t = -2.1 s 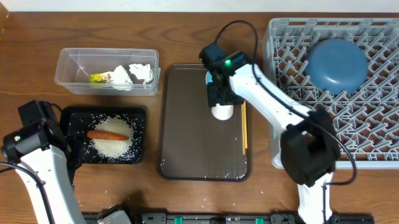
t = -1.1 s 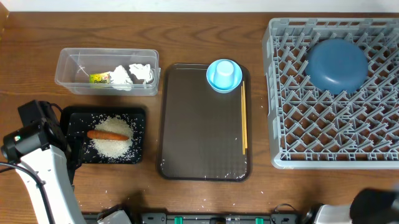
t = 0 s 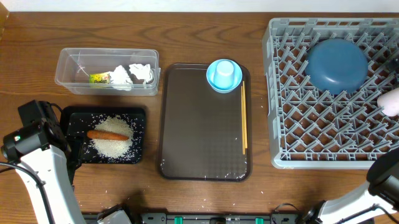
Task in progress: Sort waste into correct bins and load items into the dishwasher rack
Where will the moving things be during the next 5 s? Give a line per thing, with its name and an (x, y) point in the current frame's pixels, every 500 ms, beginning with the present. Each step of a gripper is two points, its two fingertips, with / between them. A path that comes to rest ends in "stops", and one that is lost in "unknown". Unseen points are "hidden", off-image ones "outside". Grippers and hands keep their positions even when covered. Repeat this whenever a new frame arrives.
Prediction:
light blue cup: (224, 73) (224, 73) (224, 73) (224, 73) (224, 73) (225, 72) (244, 68) (337, 55) (350, 85) (361, 109) (362, 111)
robot's right gripper: (390, 64)/outside (294, 38)/(324, 47) (219, 58)/(244, 56) (213, 69)/(237, 67) (216, 69)/(236, 68) (218, 70)/(234, 69) (227, 48)/(244, 48) (350, 49)/(373, 58) (394, 85)/outside (375, 85)/outside (334, 68)/(357, 81)

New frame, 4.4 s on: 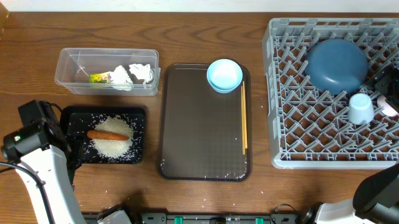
light blue bowl: (224, 76) (224, 76) (224, 76) (225, 76) (226, 76) (227, 76) (286, 92) (323, 96) (326, 98) (331, 101) (333, 108)
robot's right gripper: (377, 86)/outside (350, 73)/(375, 91) (254, 65)/(273, 63) (203, 88)/(218, 83) (211, 89)/(211, 89) (217, 77)/(217, 77) (291, 90)/(291, 90) (326, 90)/(326, 90) (328, 91)/(328, 91) (341, 100)/(341, 100) (353, 94)/(360, 109)

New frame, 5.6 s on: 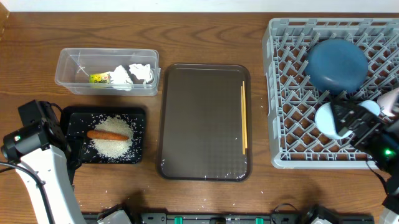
wooden chopstick: (243, 120) (243, 120) (243, 120) (243, 120) (243, 120) (243, 120) (241, 120) (233, 121) (224, 123) stops
robot's right gripper: (330, 102)/(352, 114) (264, 107)/(291, 106) (225, 103)/(250, 102) (224, 111)/(242, 110) (225, 114)/(244, 114) (225, 114)/(244, 114) (225, 115)/(244, 115) (227, 116)/(237, 116) (224, 119)/(224, 119) (230, 102)/(230, 102) (229, 85)/(242, 84)

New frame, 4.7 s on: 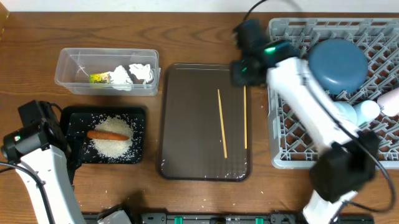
wooden chopstick: (222, 123) (222, 123) (221, 124) (223, 120) (263, 81) (296, 62) (282, 75) (282, 79) (282, 82) stops
wooden chopstick: (245, 114) (245, 114) (245, 114) (245, 114) (245, 114) (245, 114) (245, 114) (245, 114) (245, 114) (242, 115) (236, 116)
robot's right gripper: (241, 76)/(247, 76) (218, 105)/(233, 103) (215, 123)/(227, 121) (221, 123)/(221, 123) (267, 62)/(267, 62) (297, 58)/(297, 58) (273, 65)/(292, 65) (240, 78)/(262, 76) (221, 105)/(248, 104) (221, 111)/(246, 111) (223, 115)/(243, 115)

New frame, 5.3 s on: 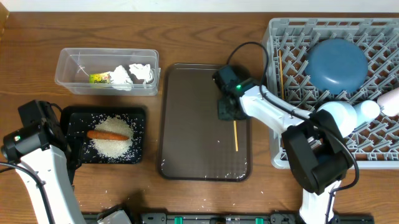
wooden chopstick: (234, 117) (241, 91) (277, 64) (290, 66) (281, 80) stops
robot's right gripper: (225, 115)/(234, 114) (230, 110)/(230, 110) (296, 44)/(296, 44) (282, 62)/(286, 62) (278, 71)/(297, 73) (279, 96)/(305, 96) (288, 127)/(330, 130) (316, 163)/(358, 170) (317, 167)/(359, 174) (310, 142)/(348, 148) (293, 128)/(324, 127)

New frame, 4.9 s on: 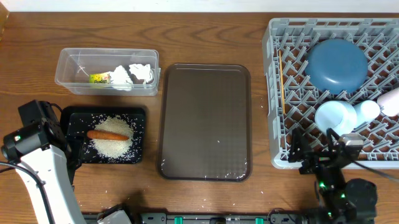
robot's left gripper: (64, 191)/(72, 156) (64, 191)/(72, 156) (64, 191)/(72, 156) (64, 191)/(72, 156) (64, 191)/(72, 156) (64, 191)/(72, 156) (64, 189)/(72, 151) (98, 154)/(115, 128) (113, 143)/(137, 130) (112, 132)/(139, 125) (109, 130)/(139, 126)
robot's right gripper: (294, 129)/(326, 129) (292, 124)/(323, 121) (292, 127)/(325, 127) stops

